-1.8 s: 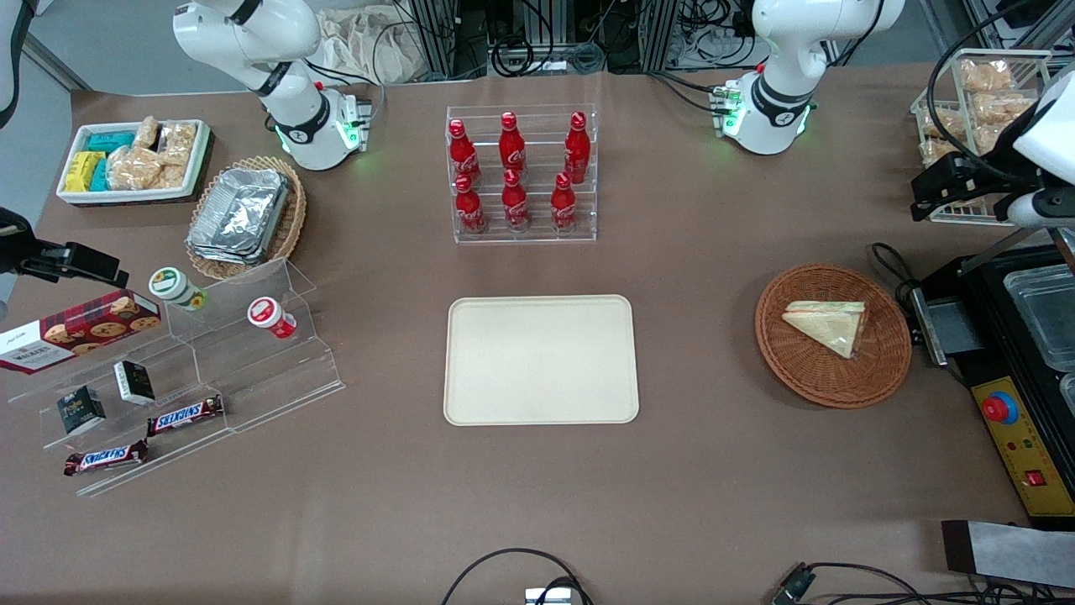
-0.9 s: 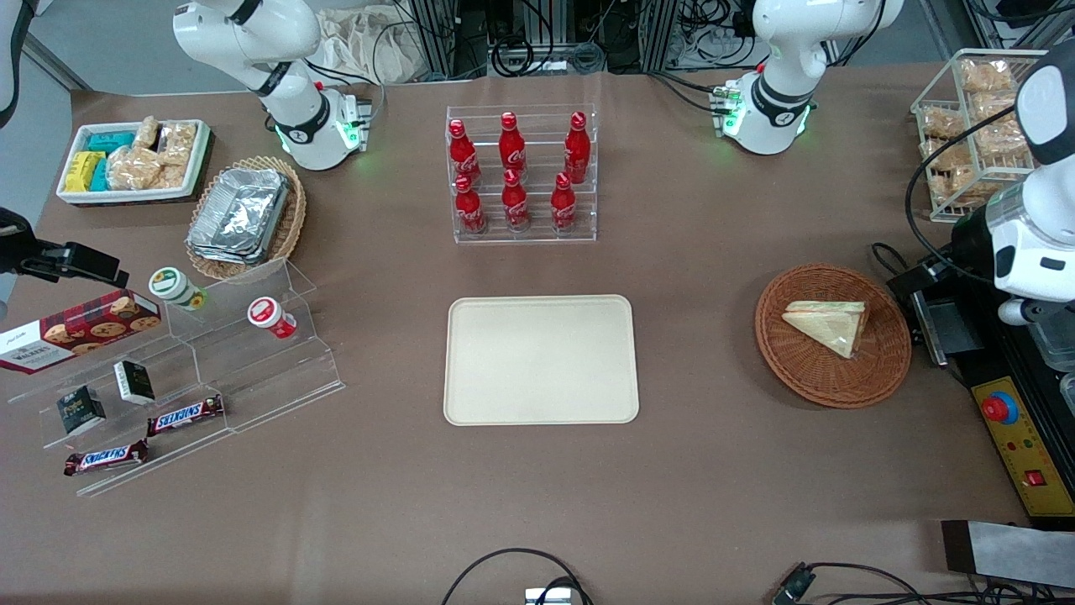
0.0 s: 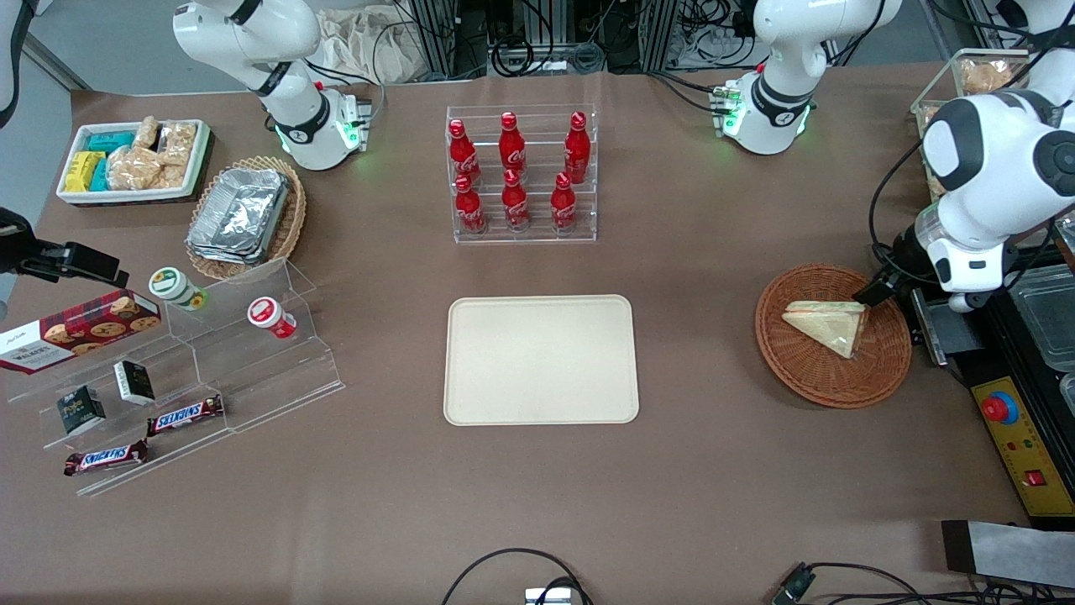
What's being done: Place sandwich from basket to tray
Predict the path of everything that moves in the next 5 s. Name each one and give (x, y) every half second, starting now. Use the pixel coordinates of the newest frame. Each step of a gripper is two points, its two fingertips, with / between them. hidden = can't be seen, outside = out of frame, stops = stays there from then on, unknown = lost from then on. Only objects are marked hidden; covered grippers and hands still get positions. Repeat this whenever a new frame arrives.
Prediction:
wrapped triangular sandwich: (830, 323) (830, 323) (830, 323) (830, 323) (830, 323) (830, 323) (832, 322) (839, 319) (804, 318) (748, 316) (697, 309)
gripper: (858, 298)/(885, 263) (844, 304)/(867, 271) (844, 315)/(865, 282) (841, 322)/(861, 289) (837, 327)/(857, 295) (837, 325)/(849, 305) (843, 322)/(847, 315) (849, 314)/(855, 309) (812, 318)/(822, 314) (754, 307)/(765, 305) (695, 293)/(710, 293)

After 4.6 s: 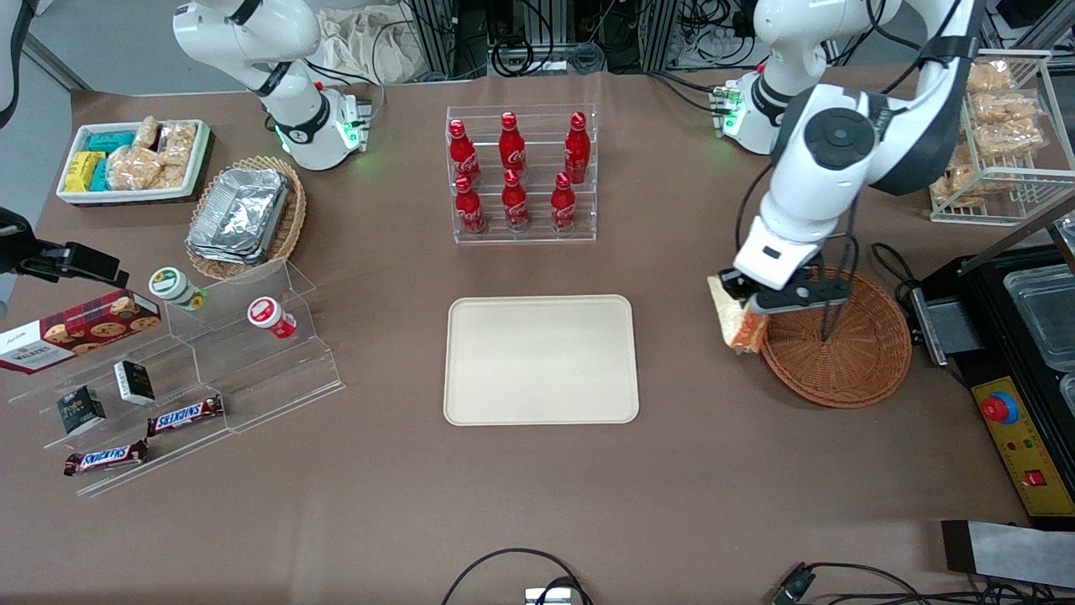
wrapped triangular sandwich: (739, 314) (691, 309) (657, 314) (638, 324) (620, 334) (602, 344) (597, 344) (592, 343) (590, 343) hidden hidden
gripper: (745, 305)/(757, 303) (689, 291)/(704, 291) (658, 295)/(673, 295) (625, 313)/(638, 313) (604, 324)/(617, 324) (601, 333)/(613, 333) (588, 337)/(600, 336) (583, 340)/(598, 339) (573, 345)/(610, 343) (585, 361)/(623, 356) (611, 386)/(652, 373)

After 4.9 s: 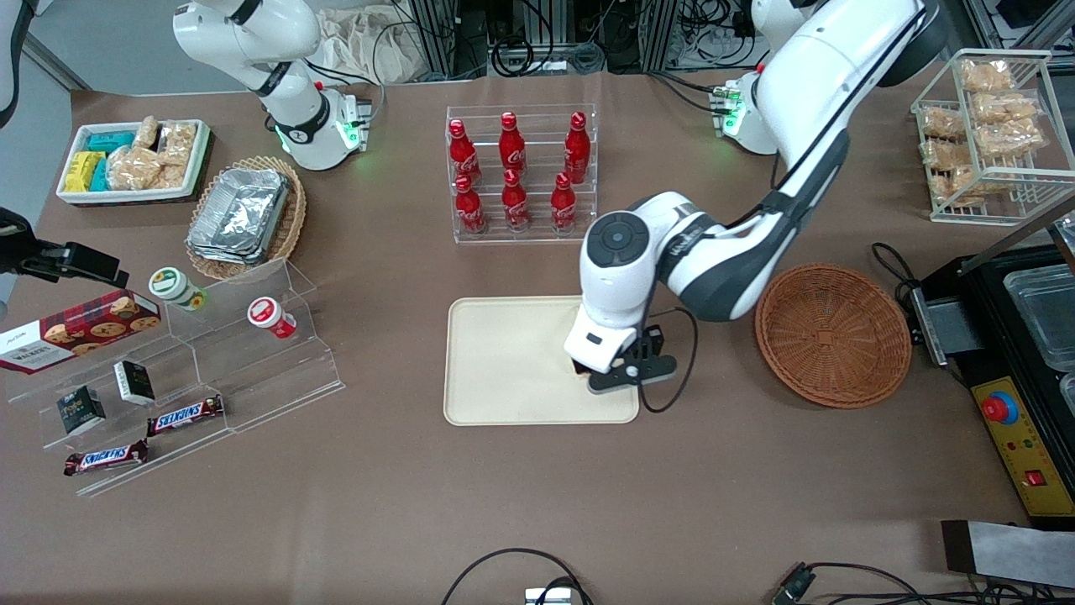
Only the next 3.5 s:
gripper: (596, 376)/(637, 366) (659, 402)/(702, 384) (685, 399)/(732, 378) (755, 371)/(814, 349) (810, 333)/(874, 317) (878, 279)/(949, 271) (892, 252)/(962, 247) (904, 228)/(978, 226)

